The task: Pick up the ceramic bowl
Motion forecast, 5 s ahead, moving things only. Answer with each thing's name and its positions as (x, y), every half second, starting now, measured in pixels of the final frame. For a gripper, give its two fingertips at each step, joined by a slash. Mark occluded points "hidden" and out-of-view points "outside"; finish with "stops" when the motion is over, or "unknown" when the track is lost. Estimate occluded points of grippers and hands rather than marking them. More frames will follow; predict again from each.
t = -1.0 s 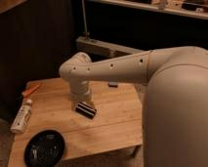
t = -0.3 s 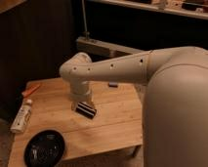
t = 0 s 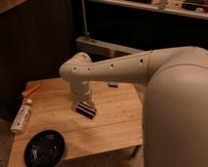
robot gripper: (73, 110)/(95, 109) (73, 110)/(95, 109) (73, 110)/(95, 109) (67, 115)/(88, 114) (62, 120)/(81, 119) (55, 130)/(73, 127) (47, 140)/(65, 135) (50, 143)/(66, 138) (51, 142)/(66, 137) (51, 144)/(64, 138) (54, 143)/(63, 139)

